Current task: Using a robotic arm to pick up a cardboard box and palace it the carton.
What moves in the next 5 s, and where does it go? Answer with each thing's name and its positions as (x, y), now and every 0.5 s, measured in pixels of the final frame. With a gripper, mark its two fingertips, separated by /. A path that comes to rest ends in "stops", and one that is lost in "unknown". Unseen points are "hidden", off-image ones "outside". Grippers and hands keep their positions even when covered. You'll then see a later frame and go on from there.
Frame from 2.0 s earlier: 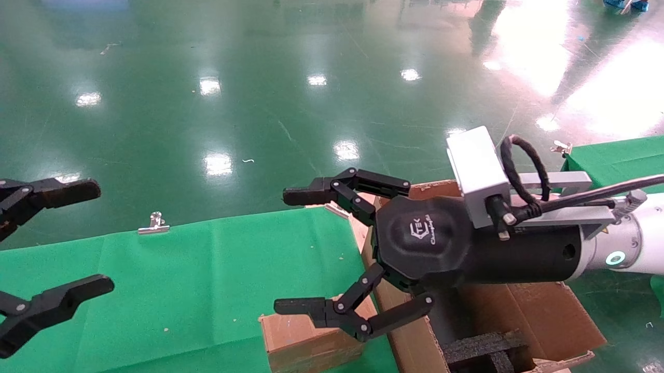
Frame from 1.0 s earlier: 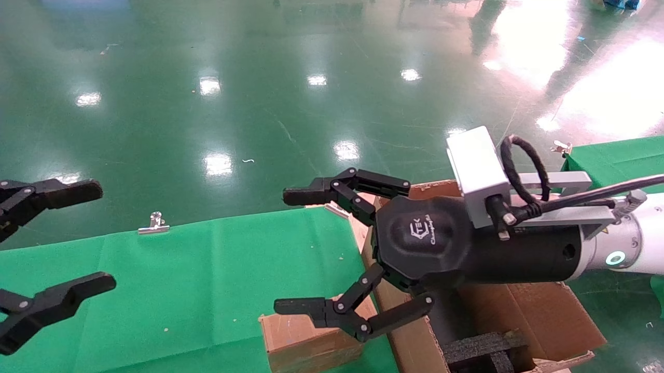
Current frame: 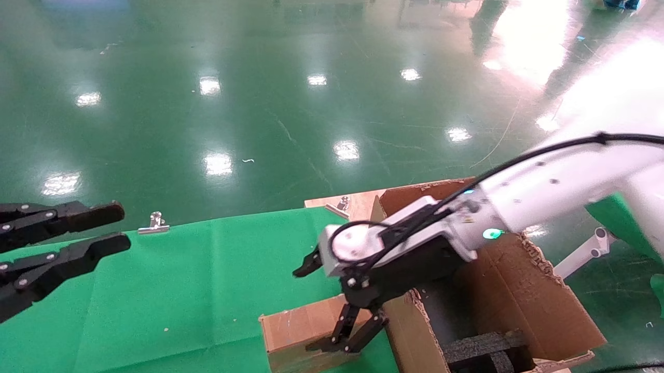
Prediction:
small cardboard box: (317, 333) (317, 333) (317, 333) (319, 333) (320, 333) (321, 334) (310, 254) (345, 201) (430, 205) (515, 235) (542, 266)
robot's left gripper: (39, 262)/(31, 217) (42, 245)/(39, 230) (42, 239)/(41, 235) (42, 241)/(40, 233) (40, 256)/(34, 221) (31, 278)/(19, 208) (22, 291)/(8, 203) stops
robot's right gripper: (306, 340)/(297, 279) (323, 343)/(304, 292) (337, 343)/(312, 298) (339, 342)/(313, 299) (335, 341)/(314, 305) (328, 334)/(317, 315) (319, 291)/(314, 279) (326, 202)/(321, 190) (415, 181)/(411, 170) (516, 214)/(515, 205) (549, 249)/(552, 243)

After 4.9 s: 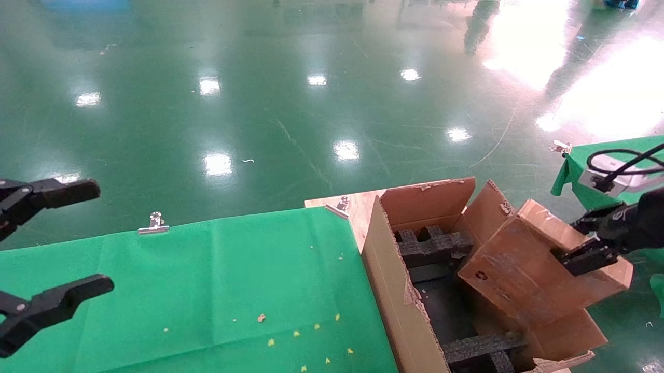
small cardboard box: (543, 265) (538, 268) (536, 267) (523, 263) (517, 268) (507, 277) (498, 285) (494, 290) (493, 290) (484, 296) (476, 302)
robot's right gripper: (545, 244)/(548, 238) (550, 253)/(554, 249) (543, 249)/(548, 246) (532, 243)/(538, 242) (526, 249)/(532, 248) (513, 259)/(519, 258) (503, 270)/(508, 268) (497, 279)/(502, 277) (493, 280)/(499, 278) (490, 278)/(502, 274) (482, 256)/(505, 249)

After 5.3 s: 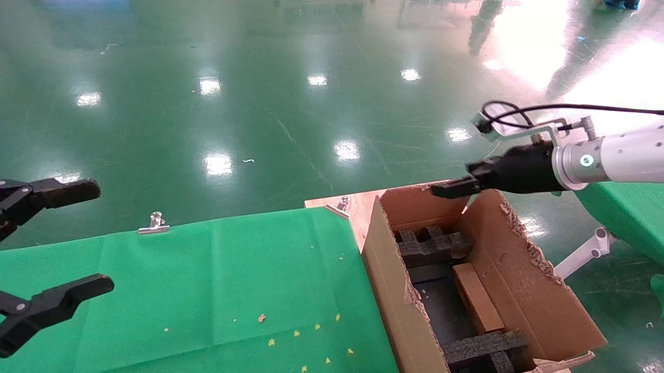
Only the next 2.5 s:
robot's right gripper: (459, 218)/(486, 207) (382, 203)/(407, 181) (352, 213)/(375, 187) (302, 235)/(321, 195) (273, 259)/(287, 202) (268, 280)/(276, 207)

